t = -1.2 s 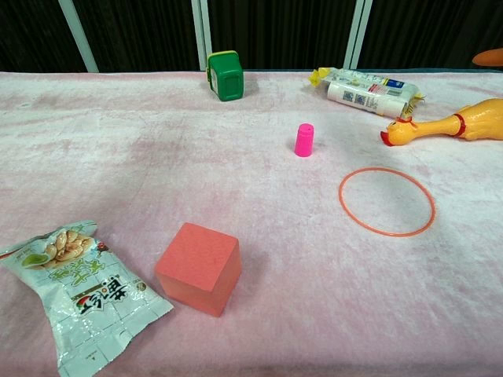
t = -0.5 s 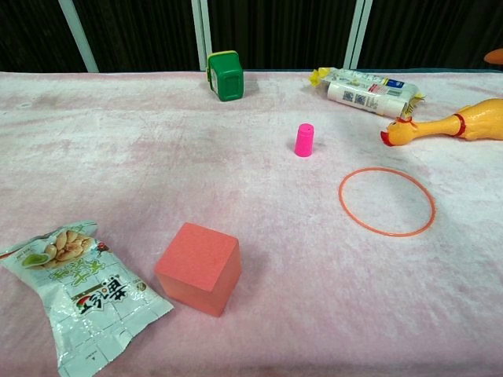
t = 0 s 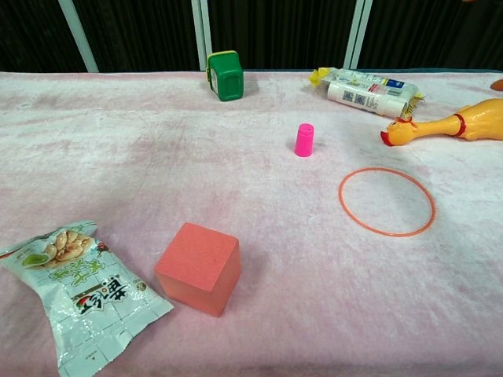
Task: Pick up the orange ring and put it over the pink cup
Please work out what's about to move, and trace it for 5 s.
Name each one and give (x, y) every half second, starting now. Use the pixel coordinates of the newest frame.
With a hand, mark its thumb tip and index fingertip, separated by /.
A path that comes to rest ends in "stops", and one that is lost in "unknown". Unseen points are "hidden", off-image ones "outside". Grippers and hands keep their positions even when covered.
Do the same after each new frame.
orange ring: (387, 202) (387, 202) (387, 202) (387, 202) (387, 202) (387, 202) (389, 202) (389, 200) (388, 178) (387, 139) (359, 110)
five-fingered robot hand: (491, 86)/(463, 0) (444, 175)/(414, 115) (395, 241)/(375, 212) (396, 243)/(386, 225) (399, 239)/(396, 228) (397, 238)/(398, 231) (398, 238)/(402, 234) (400, 233)/(403, 228) (401, 208)/(403, 203) (401, 165)/(403, 159) (369, 131)/(371, 125)

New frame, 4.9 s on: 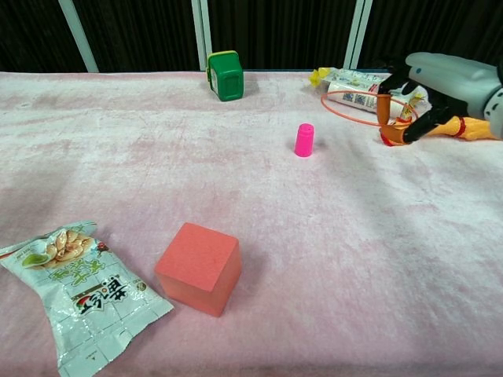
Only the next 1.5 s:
orange ring: (369, 108) (321, 123) (303, 157) (303, 159)
five-fingered robot hand: (381, 130)/(384, 124) (328, 139)/(329, 131) (317, 160)/(305, 138) (325, 162)/(310, 133)

